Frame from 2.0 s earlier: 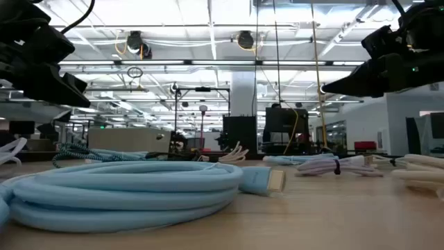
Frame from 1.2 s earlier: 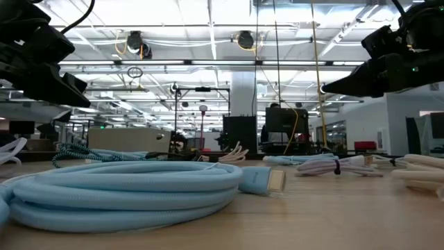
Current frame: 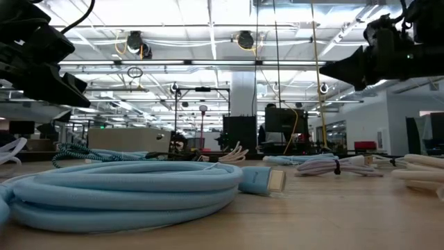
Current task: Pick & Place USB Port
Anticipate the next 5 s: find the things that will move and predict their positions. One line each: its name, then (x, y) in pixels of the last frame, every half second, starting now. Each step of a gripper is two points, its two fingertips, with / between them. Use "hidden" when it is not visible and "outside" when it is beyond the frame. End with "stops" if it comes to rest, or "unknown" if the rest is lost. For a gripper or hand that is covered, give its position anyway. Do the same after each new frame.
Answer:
light blue coiled cable: (121, 156) (121, 156) (121, 156) (121, 156) (121, 156) (126, 156) (132, 156) stops
robot's left gripper: (88, 107)/(84, 106) (88, 107)/(84, 106) (115, 44)/(113, 39) (118, 13)/(116, 8) (77, 161)/(80, 159) (125, 139)/(127, 136) (144, 77)/(144, 76) (109, 115)/(107, 115) (122, 114)/(120, 114) (116, 133)/(113, 134) (111, 134)/(110, 135)
robot's right gripper: (319, 73)/(319, 73) (320, 59)/(320, 59) (325, 33)/(325, 33) (320, 49)/(320, 49) (317, 88)/(317, 88) (296, 49)/(296, 50) (294, 67)/(295, 69) (295, 71)/(296, 73) stops

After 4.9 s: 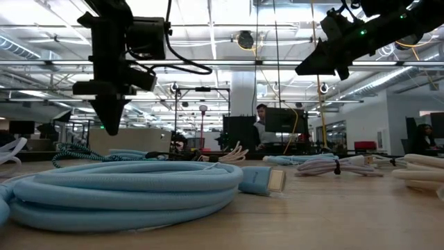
light blue coiled cable: (135, 156) (135, 156) (135, 156) (137, 155) (137, 155) (137, 155) (138, 155) (138, 155) (139, 155) (143, 155) (166, 116)
robot's left gripper: (111, 134)/(109, 135) (114, 134)/(113, 135) (100, 150)/(93, 157) (146, 113)/(142, 118) (151, 115)/(148, 116) (145, 136)/(139, 138) (148, 143)/(143, 144) (149, 149)/(146, 151) (142, 160)/(138, 162) (142, 170)/(142, 170) (173, 117)/(174, 116)

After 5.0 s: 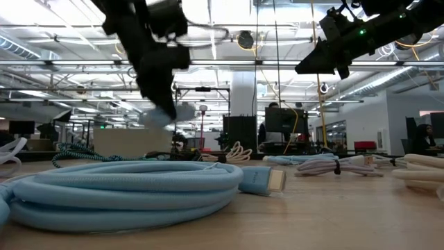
light blue coiled cable: (166, 116) (180, 72) (167, 88) (155, 103) (146, 116) (149, 122) (160, 116) (170, 104) (164, 107) (160, 115) (160, 117)
robot's left gripper: (173, 117)/(174, 116) (195, 59)/(197, 56) (177, 79)/(178, 76) (157, 90)/(158, 86) (156, 102)/(158, 99) (160, 97)/(161, 93) (170, 98)/(171, 94) (179, 83)/(179, 80) (171, 87)/(171, 83) (168, 97)/(169, 93) (168, 98)/(168, 94)
robot's right gripper: (295, 70)/(296, 72) (292, 65)/(294, 67) (291, 61)/(293, 64) (290, 58)/(292, 61) stops

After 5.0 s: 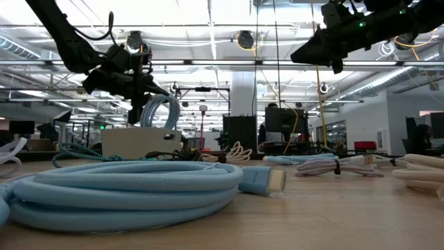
light blue coiled cable: (160, 117) (164, 119) (163, 124) (163, 132) stops
light blue coiled cable: (302, 160) (302, 160) (302, 160) (302, 160) (302, 160) (302, 160) (302, 160) (302, 160) (300, 160) (288, 110) (275, 60)
robot's left gripper: (168, 98)/(168, 94) (170, 104)/(171, 94) (166, 110)/(168, 100) (165, 109)/(167, 100) (201, 48)/(200, 37) (194, 62)/(195, 52) (179, 36)/(179, 25) (178, 31)/(179, 20) (178, 31)/(179, 20) (178, 33)/(179, 23) (186, 38)/(185, 29)
robot's right gripper: (290, 58)/(291, 61) (290, 58)/(291, 61) (290, 58)/(291, 61) (290, 58)/(292, 61) (290, 59)/(292, 61) (316, 112)/(316, 114) (313, 130)/(312, 129) (324, 154)/(320, 152) (331, 175)/(326, 172) (291, 129)/(291, 131) (271, 12)/(269, 15)

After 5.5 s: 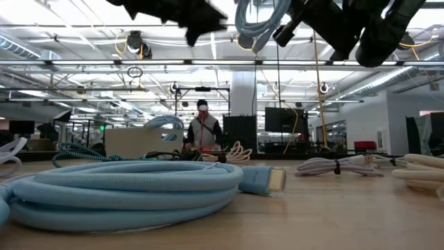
light blue coiled cable: (262, 10) hidden hidden hidden (251, 1) (230, 22) (207, 74) (168, 77) (145, 91) (138, 98) (140, 107)
robot's left gripper: (227, 26)/(227, 17) outside outside outside outside (207, 49)/(207, 47) (192, 69)/(192, 68) (142, 65)/(142, 65) (138, 87)/(139, 87) (124, 83)/(125, 83) (138, 96)/(138, 96)
robot's right gripper: outside outside outside outside outside outside outside (244, 20)/(244, 46) stops

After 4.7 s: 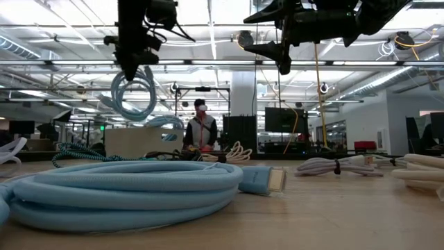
light blue coiled cable: (132, 94) (146, 115) (139, 113) (129, 110) (133, 122) (136, 125) (141, 127) (139, 138) stops
robot's left gripper: (129, 81)/(130, 81) (141, 101)/(142, 101) (128, 90)/(128, 91) (123, 92)/(123, 92) (130, 107)/(131, 107) (136, 110)/(137, 111) (143, 95)/(146, 96) (150, 89)/(153, 89) (182, 45)/(186, 42) (128, 76)/(130, 78) (128, 108)/(130, 110)
robot's right gripper: (244, 23)/(244, 48) (244, 18)/(244, 44) (244, 14)/(243, 41) (244, 9)/(242, 36) (245, 0)/(242, 29) outside/(241, 27) outside/(242, 27) outside/(242, 27) (245, 9)/(243, 37) stops

